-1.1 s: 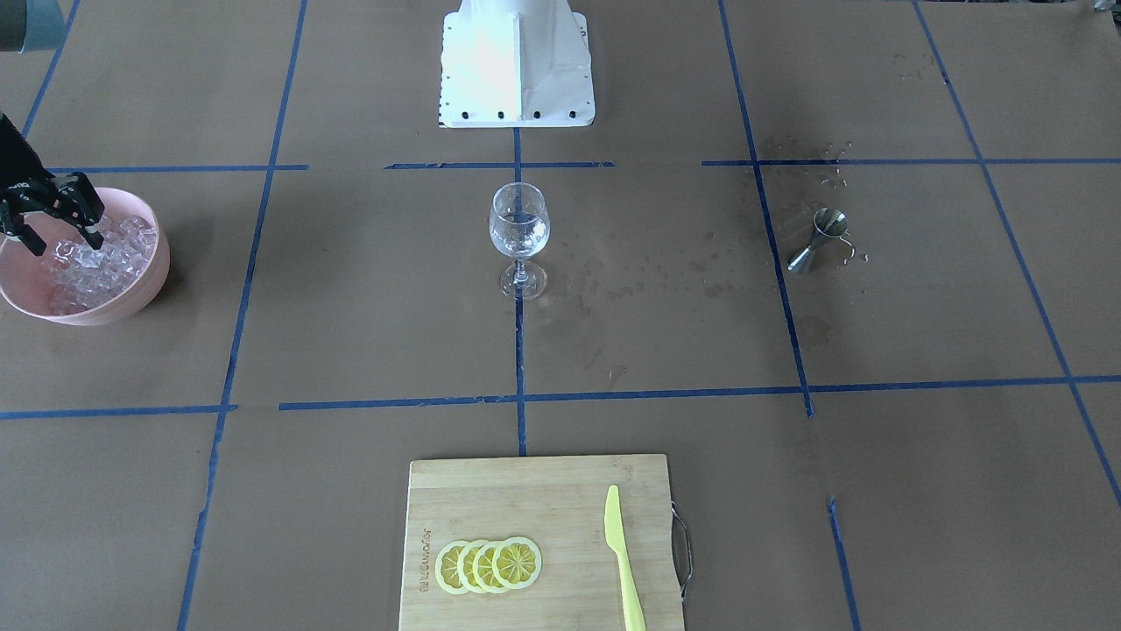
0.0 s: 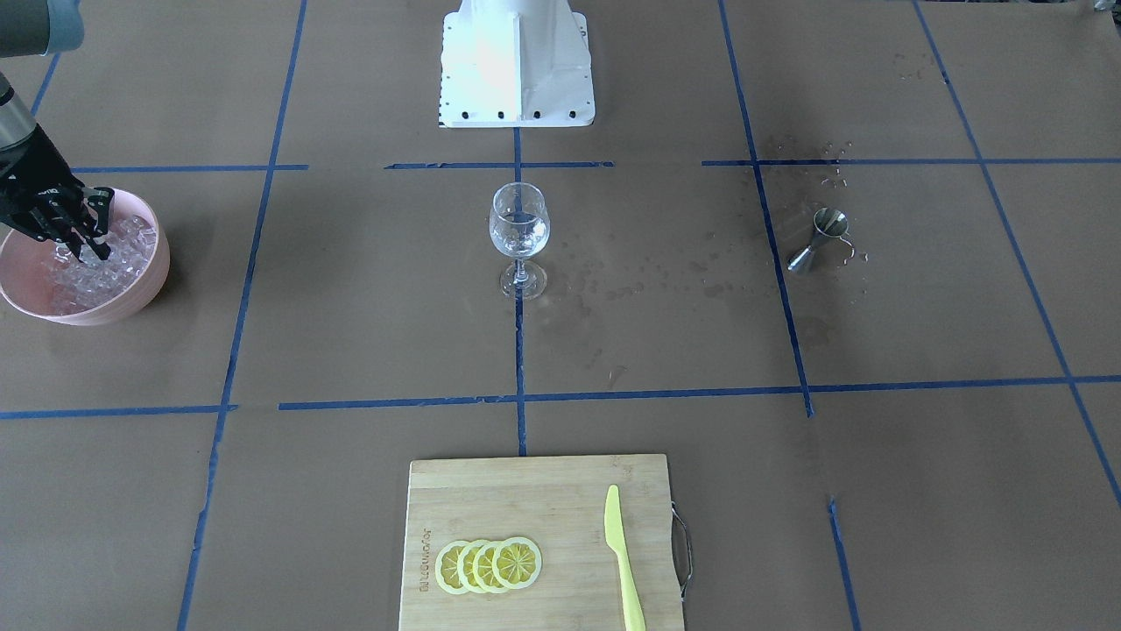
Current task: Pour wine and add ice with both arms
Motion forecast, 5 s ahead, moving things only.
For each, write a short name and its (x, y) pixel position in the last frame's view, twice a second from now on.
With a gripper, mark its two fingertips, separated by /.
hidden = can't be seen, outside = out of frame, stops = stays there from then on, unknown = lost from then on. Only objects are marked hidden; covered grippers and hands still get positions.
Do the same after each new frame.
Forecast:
clear ice cube: (89, 256) (164, 236) (239, 216) (346, 198) (479, 182) (502, 181) (510, 191) (513, 209) (517, 227) stops
robot's right gripper: (91, 261)/(75, 263) (105, 239)/(88, 242) (193, 224)/(174, 228) (381, 185)/(361, 187) (499, 184)/(481, 184) (520, 184)/(503, 184) (533, 186)/(495, 187) (539, 187)/(486, 187) (482, 217)/(400, 221) (247, 271)/(150, 289) outside

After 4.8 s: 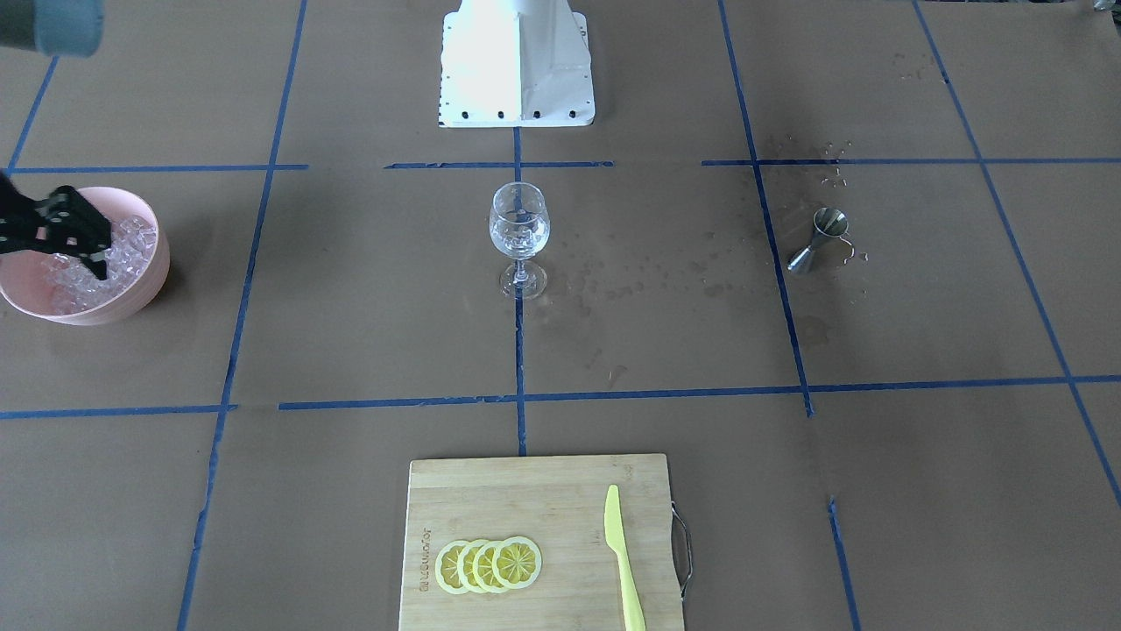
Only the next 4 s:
robot's right gripper: (86, 281)/outside outside outside outside outside outside outside stops

